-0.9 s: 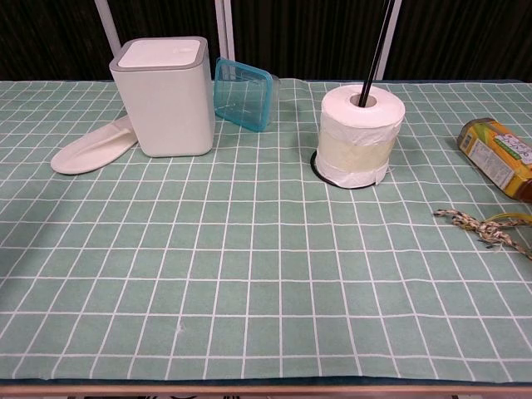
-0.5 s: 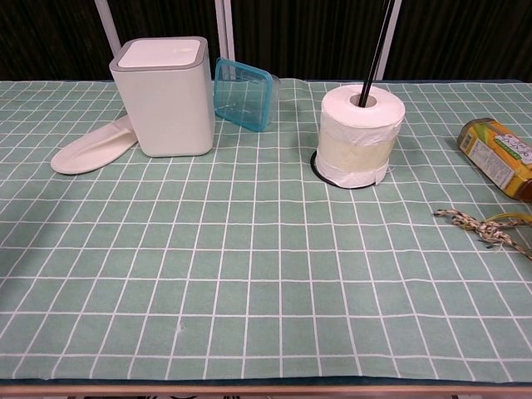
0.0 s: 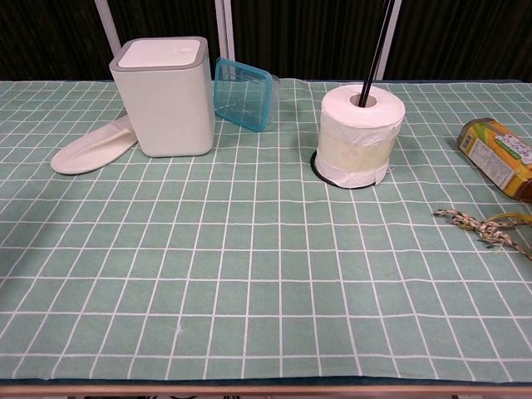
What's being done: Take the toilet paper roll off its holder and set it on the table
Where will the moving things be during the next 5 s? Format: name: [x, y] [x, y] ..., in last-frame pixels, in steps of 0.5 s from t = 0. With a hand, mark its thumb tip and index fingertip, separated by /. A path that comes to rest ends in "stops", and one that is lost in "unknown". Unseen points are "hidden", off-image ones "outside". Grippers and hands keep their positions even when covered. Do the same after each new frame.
white toilet paper roll: [358, 136] [358, 136] [358, 136] [358, 136] [356, 136] [348, 134] [343, 129] [346, 109] [349, 47] hidden hidden
black wire roll holder: [356, 121] [356, 121] [356, 121] [356, 121] [356, 121] [350, 120] [345, 116] [344, 113] [331, 112] [325, 112] [325, 112]
black five-fingered robot hand: outside outside [419, 163]/[438, 101] [390, 163]/[413, 106] [354, 157]/[380, 106] [336, 150]/[362, 103] [328, 142]/[355, 102] [333, 119]/[361, 81] [336, 60]/[368, 18] outside outside

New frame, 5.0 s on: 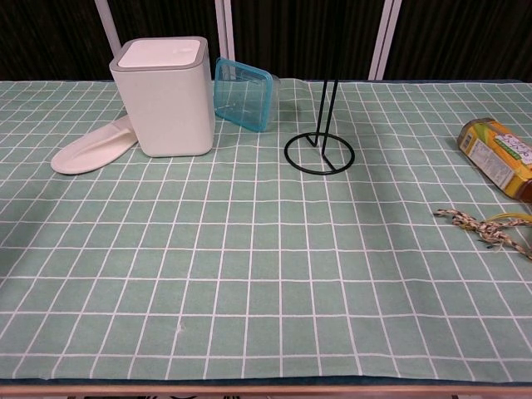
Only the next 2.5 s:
white toilet paper roll: hidden [449, 140] [387, 158] [310, 184] [300, 203] [308, 204]
black five-fingered robot hand: outside [460, 173]/[490, 108] [392, 188]/[421, 123] [309, 210]/[336, 145] [316, 214]/[339, 148] [396, 150]/[400, 84]

